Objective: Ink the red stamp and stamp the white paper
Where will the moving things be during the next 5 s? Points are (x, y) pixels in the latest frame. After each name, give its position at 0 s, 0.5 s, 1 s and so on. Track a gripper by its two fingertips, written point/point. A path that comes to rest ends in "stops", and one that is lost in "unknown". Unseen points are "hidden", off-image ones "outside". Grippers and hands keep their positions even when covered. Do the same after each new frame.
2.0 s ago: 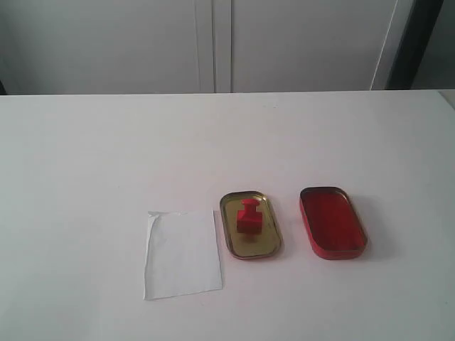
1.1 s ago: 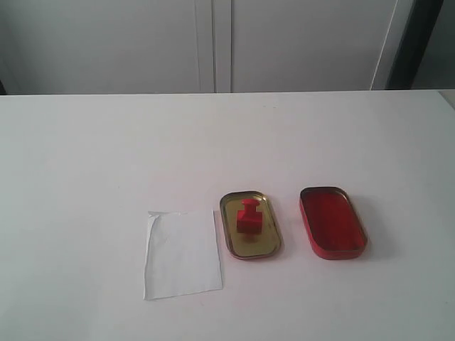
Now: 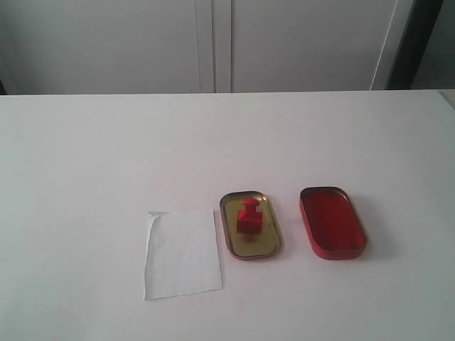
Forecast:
robot's right gripper: outside outside outside outside (435, 115)/(435, 115) (396, 115)/(396, 115) (358, 131)/(358, 131) (310, 144)/(310, 144) (277, 153)/(277, 153) (266, 165)/(266, 165) (249, 189)/(249, 189)

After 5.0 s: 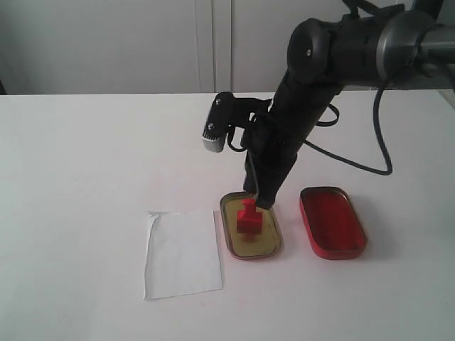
red stamp: (250, 217) (250, 217) (250, 217) (250, 217) (250, 217) (249, 218) (249, 218) (248, 218) (247, 211) (247, 203) (247, 197)
robot's right gripper: (249, 189)/(249, 189) (248, 203)/(248, 197) (245, 212)/(245, 196) (247, 217)/(248, 200) (248, 226)/(249, 209) (249, 226)/(249, 210) (245, 226)/(246, 211) (245, 222)/(245, 215) (243, 209)/(244, 202) (242, 204)/(243, 197) (244, 208)/(246, 201)

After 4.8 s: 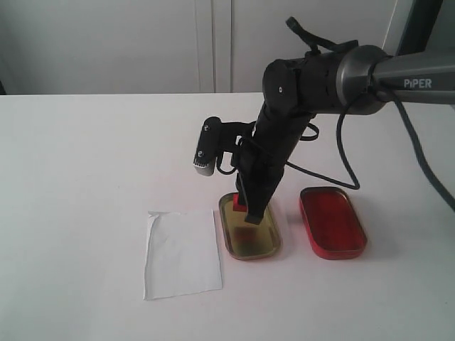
red stamp: (246, 198) (247, 194) (257, 195) (288, 195) (307, 191) (323, 189) (326, 194) (329, 200) (330, 203) (330, 206) (330, 208)
robot's right gripper: (242, 204)/(243, 197) (244, 200)/(246, 193) (250, 198)/(253, 192) (281, 196)/(285, 191) (304, 189)/(309, 185) (317, 186)/(324, 182) (323, 195)/(331, 193) (324, 201)/(332, 200) (324, 202)/(333, 201) (322, 211)/(330, 210) (321, 212)/(329, 211)

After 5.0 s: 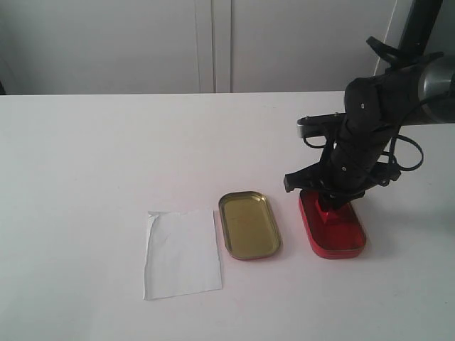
red stamp: (330, 208) (331, 206) (331, 204) (332, 202) (332, 202) (331, 196) (317, 189) (282, 185) (246, 184) (212, 203) (178, 231)
robot's right gripper: (321, 212)/(329, 211) (321, 212)/(329, 212) (323, 211)/(332, 210) (326, 201)/(334, 200) (326, 200)/(334, 200) (325, 198)/(334, 197) (312, 185)/(320, 184) (276, 181)/(285, 179) (239, 177)/(247, 175) (204, 203)/(212, 199) (168, 222)/(176, 217)

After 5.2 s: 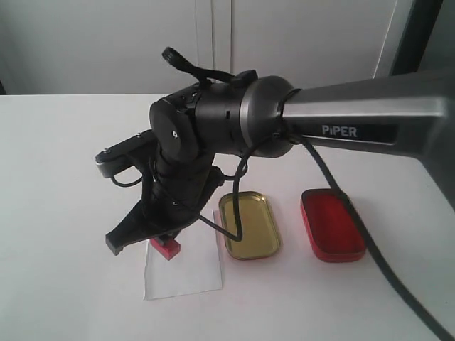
red stamp: (165, 244) (175, 245) (178, 246) stops
robot's right gripper: (160, 240)/(168, 235) (173, 246)/(181, 240) (172, 242)/(179, 237) (174, 246)/(181, 241) (179, 255)/(186, 249) stops

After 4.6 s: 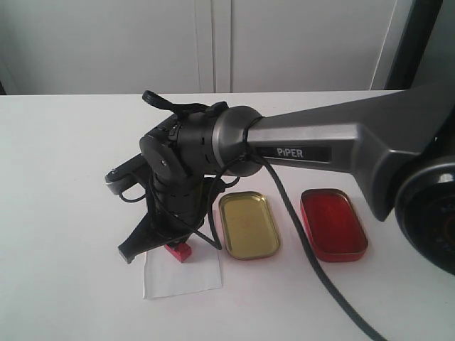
red stamp: (179, 248) (180, 249) (181, 250) (183, 252) (184, 252) (184, 253) (184, 251) (180, 239) (182, 224) (199, 211) (213, 204)
robot's right gripper: (179, 257)/(186, 252) (178, 256)/(185, 250) (176, 250)/(183, 244) (179, 251)/(186, 245) (179, 250)/(186, 244) (179, 250)/(186, 244) (179, 248)/(186, 243) (174, 237)/(182, 232) (177, 220)/(185, 215) (190, 211)/(198, 208) (210, 200)/(219, 198)

